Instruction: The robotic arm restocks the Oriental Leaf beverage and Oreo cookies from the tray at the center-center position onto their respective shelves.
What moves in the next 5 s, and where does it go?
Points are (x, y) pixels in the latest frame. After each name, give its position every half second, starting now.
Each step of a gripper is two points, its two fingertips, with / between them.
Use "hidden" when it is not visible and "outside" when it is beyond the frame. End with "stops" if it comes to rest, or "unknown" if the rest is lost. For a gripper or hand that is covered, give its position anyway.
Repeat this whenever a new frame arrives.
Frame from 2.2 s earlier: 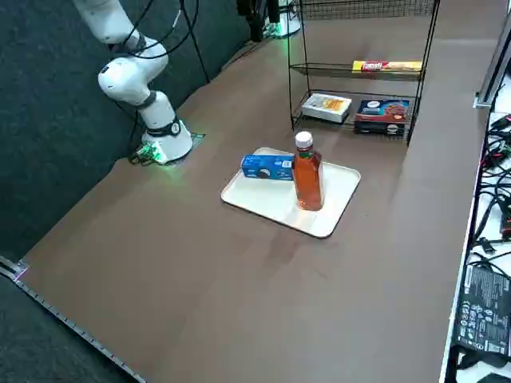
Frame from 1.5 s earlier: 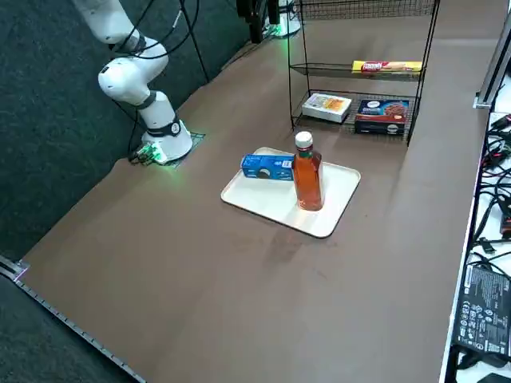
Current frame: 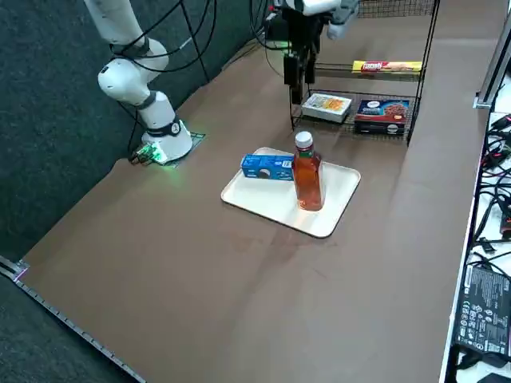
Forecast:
gripper: (297, 104)/(310, 84) (296, 125)/(308, 104) (299, 138)/(311, 117) (299, 152)/(311, 130) (301, 157)/(312, 136) (299, 161)/(310, 140) (299, 156)/(309, 138) (299, 157)/(309, 140) stops

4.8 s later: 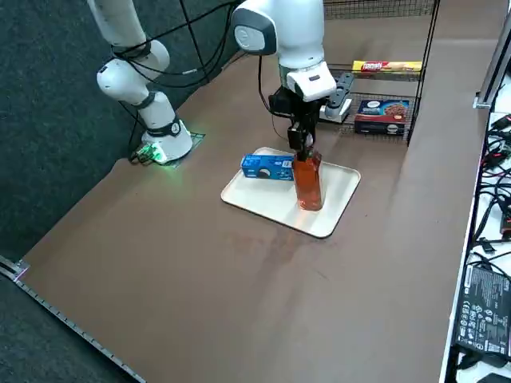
amber tea bottle with white cap: (307, 174) (307, 174) (307, 174) (313, 155) (318, 131) (323, 91) (318, 71) (314, 55) (314, 50) (314, 44) (314, 40)
gripper: (302, 159)/(311, 143) (303, 159)/(311, 145) (303, 159)/(310, 145) (304, 154)/(312, 139) (312, 119)/(320, 102) (314, 79)/(322, 60) (306, 58)/(312, 37) (306, 51)/(312, 28) (311, 44)/(317, 21) (313, 40)/(319, 16) (311, 43)/(317, 20)

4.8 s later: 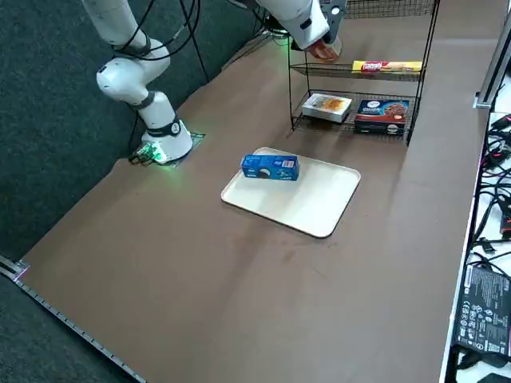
amber tea bottle with white cap: (314, 41) (314, 39) (316, 38) (320, 40) (324, 43) (327, 47) (328, 50) (330, 52) stops
gripper: (312, 42)/(317, 19) (311, 42)/(317, 20) (313, 40)/(320, 19) (316, 40)/(324, 20) (317, 42)/(325, 22) (316, 45)/(325, 26) (315, 47)/(324, 28) (316, 48)/(324, 30) (316, 49)/(325, 29) (319, 45)/(331, 17) (320, 41)/(333, 8)

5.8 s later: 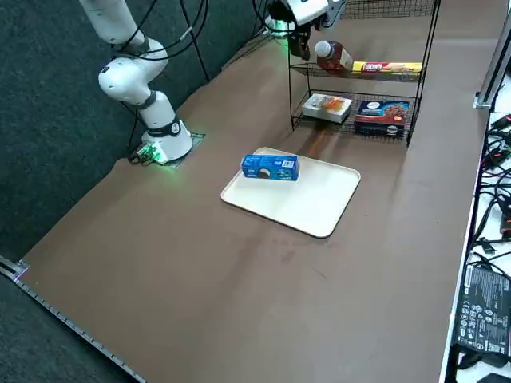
gripper: (308, 56)/(322, 25) (291, 85)/(305, 61) (281, 115)/(293, 95) (278, 139)/(289, 120) (274, 154)/(285, 135) (275, 163)/(285, 144) (274, 170)/(283, 151) (273, 172)/(282, 153) (269, 175)/(278, 156) (267, 176)/(275, 158) (268, 174)/(274, 162)

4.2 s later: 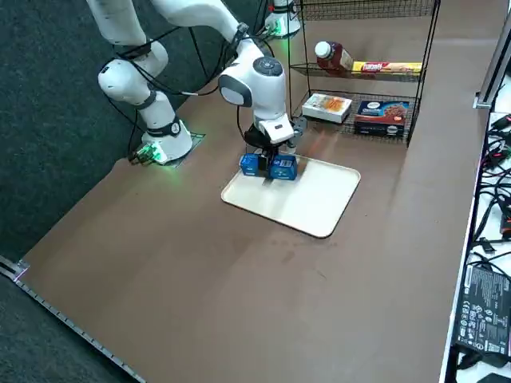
blue Oreo cookie box: (268, 166) (270, 164) (271, 163) (292, 114) (313, 65) hidden hidden hidden hidden hidden hidden
gripper: (268, 176)/(276, 157) (266, 176)/(274, 160) (271, 171)/(277, 158) (285, 139)/(290, 126) (307, 84)/(314, 70) (324, 30)/(335, 12) outside outside outside stops

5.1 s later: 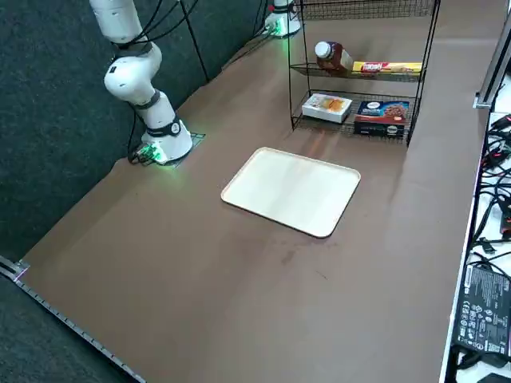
blue Oreo cookie box: hidden hidden hidden (352, 0) (358, 2) (363, 5) stops
gripper: outside outside outside outside outside outside outside (307, 2)/outside (288, 36)/(300, 19) (272, 55)/(286, 36) (272, 53)/(287, 34)

